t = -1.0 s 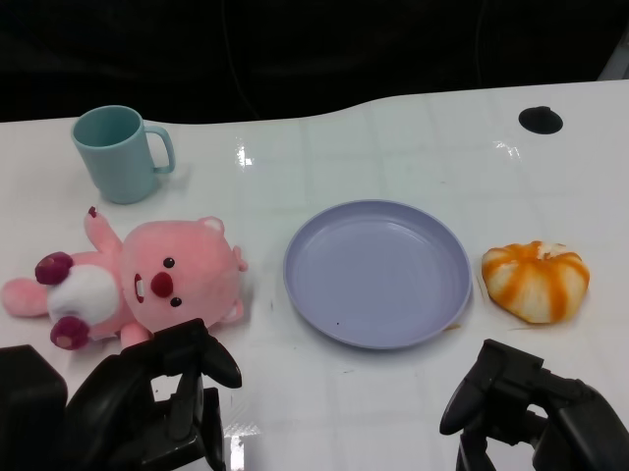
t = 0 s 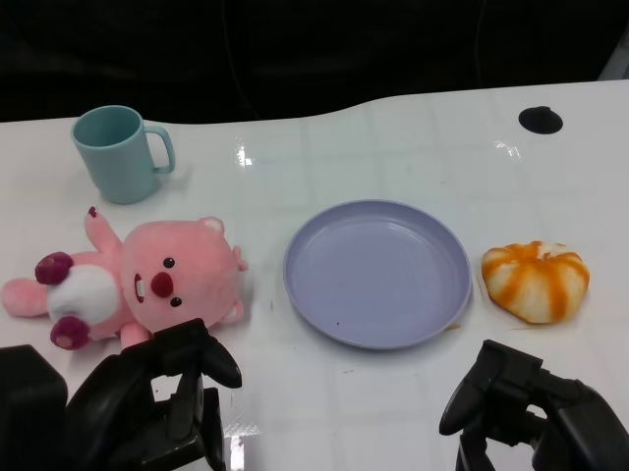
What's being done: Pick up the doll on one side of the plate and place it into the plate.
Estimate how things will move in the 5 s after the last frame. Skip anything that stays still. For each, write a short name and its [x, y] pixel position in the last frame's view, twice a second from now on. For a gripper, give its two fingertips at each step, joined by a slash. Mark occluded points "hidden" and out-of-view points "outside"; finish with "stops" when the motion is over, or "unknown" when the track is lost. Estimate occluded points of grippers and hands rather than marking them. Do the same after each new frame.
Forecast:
left gripper: [221, 469]/[238, 386] [221, 469]/[238, 386] [221, 469]/[238, 386] [221, 469]/[238, 386] [237, 421]/[247, 341] [226, 354]/[236, 277] [184, 308]/[197, 214] [153, 306]/[159, 189] [116, 308]/[132, 192] [110, 311]/[128, 215] [120, 308]/[131, 234]

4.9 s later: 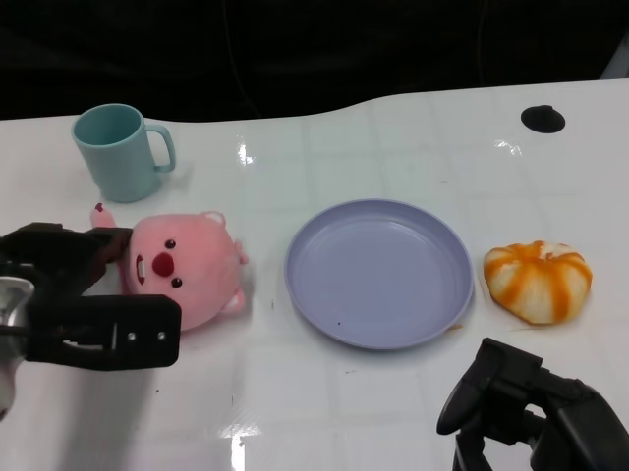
pink plush doll: [139, 278] [143, 269] [170, 252] [197, 235] [224, 218] [322, 210] [357, 235] [366, 252] [371, 262] stops
left gripper: [120, 310]/[132, 234] [122, 297]/[130, 235] [151, 283]/[155, 217] [181, 269]/[181, 199] [210, 255]/[206, 181] [305, 242]/[307, 171] [337, 257]/[340, 196] [342, 270]/[353, 189] [345, 262]/[357, 172] [344, 251]/[350, 162] [303, 276]/[327, 218]

